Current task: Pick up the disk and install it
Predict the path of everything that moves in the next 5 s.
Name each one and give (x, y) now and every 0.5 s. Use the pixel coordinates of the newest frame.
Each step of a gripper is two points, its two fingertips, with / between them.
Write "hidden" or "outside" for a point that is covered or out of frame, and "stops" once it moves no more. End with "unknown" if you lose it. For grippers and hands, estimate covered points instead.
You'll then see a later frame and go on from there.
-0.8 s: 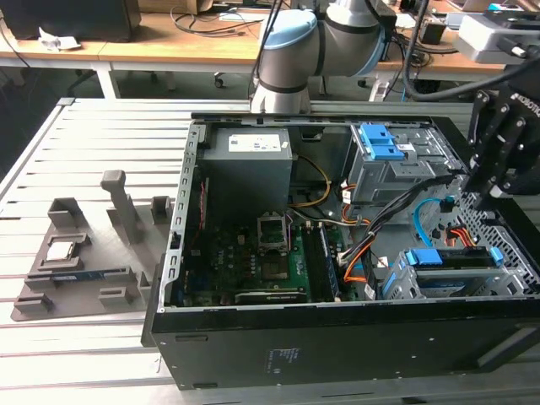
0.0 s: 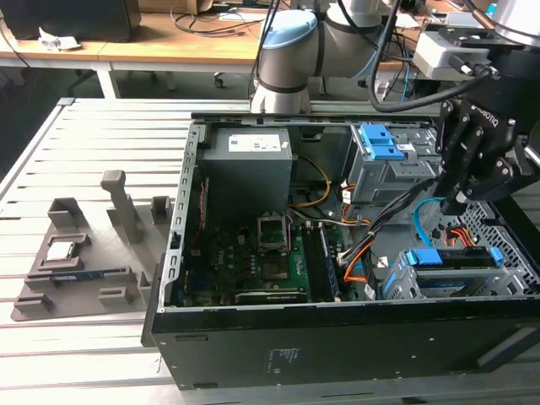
blue SATA cable: (426, 217) (426, 216) (427, 216) (429, 218) (431, 221) (433, 224) stops
gripper: (447, 195)/(458, 211) (444, 197)/(454, 213) (446, 201)/(452, 209) (448, 203)/(450, 207) (452, 212)/(455, 216) (459, 235)/(462, 239) (461, 240)/(464, 244) stops

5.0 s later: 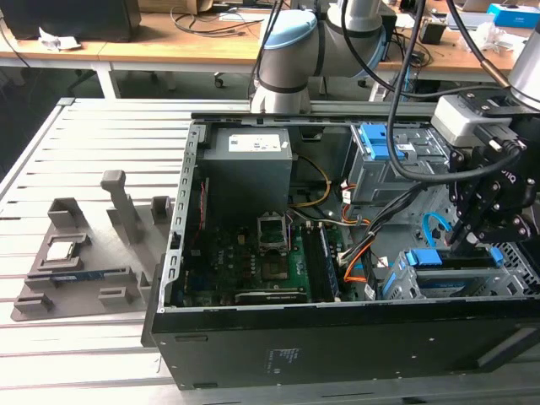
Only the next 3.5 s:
gripper: (461, 243)/(464, 247) (462, 242)/(465, 247) (463, 245)/(466, 249) (463, 244)/(466, 249) (462, 245)/(465, 250) (461, 248)/(464, 252) (462, 238)/(471, 252) (481, 222)/(482, 223)

